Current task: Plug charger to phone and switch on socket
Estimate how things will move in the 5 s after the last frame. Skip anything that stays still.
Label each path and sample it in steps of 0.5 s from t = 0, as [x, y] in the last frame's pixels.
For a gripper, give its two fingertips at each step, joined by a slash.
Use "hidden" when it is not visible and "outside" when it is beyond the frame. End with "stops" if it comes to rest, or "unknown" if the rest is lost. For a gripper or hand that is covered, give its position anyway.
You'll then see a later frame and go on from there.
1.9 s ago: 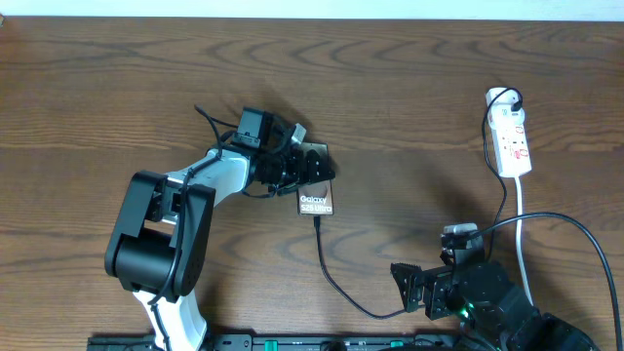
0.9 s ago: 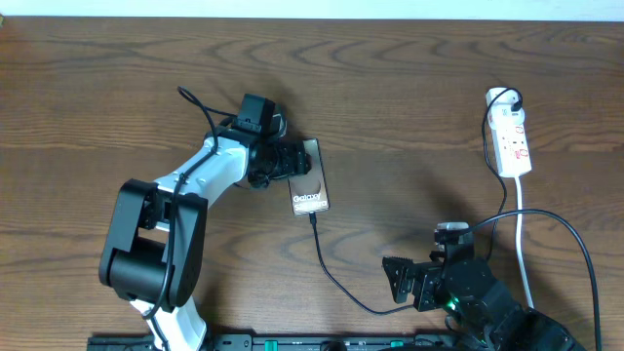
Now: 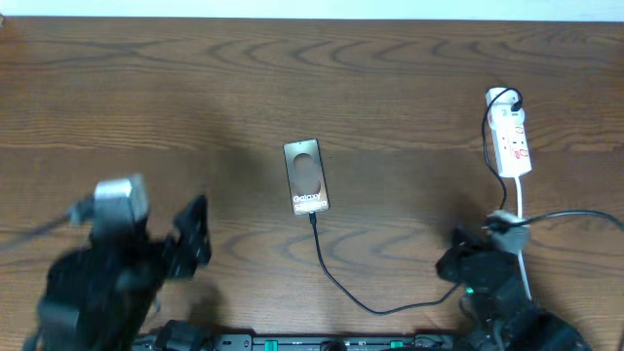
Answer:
robot's left gripper: [154, 198]/[205, 194] [147, 247]/[197, 242] stops
robot's right gripper: [455, 230]/[455, 230] [566, 184]/[566, 184] [561, 142]/[561, 142] [543, 131]/[543, 131] [533, 123]/[533, 123] [525, 124]/[525, 124] [520, 128]/[520, 128] [519, 126]/[519, 126] outside outside outside

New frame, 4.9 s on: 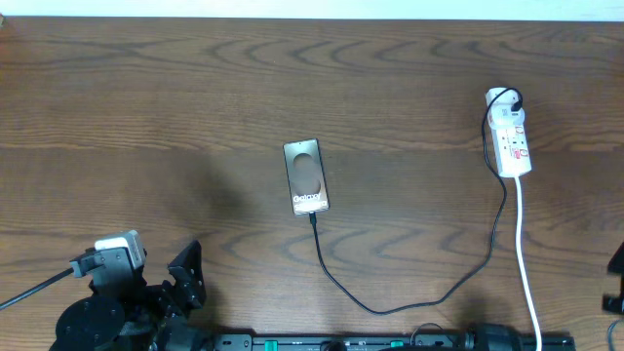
robot's right gripper: outside [621, 257]/outside [620, 318]/outside outside outside outside [608, 229]/outside [528, 182]/[548, 197] [493, 185]/[522, 201] [483, 190]/[512, 208] [481, 190]/[514, 208]

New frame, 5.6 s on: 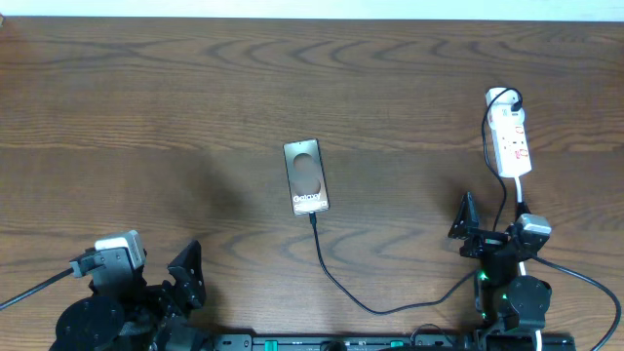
robot's left gripper: [148, 249]/[198, 243] [148, 249]/[198, 243] [148, 249]/[198, 243] [148, 251]/[198, 246] [151, 248]/[196, 239] [181, 202]/[223, 203] [183, 196]/[227, 203] stops

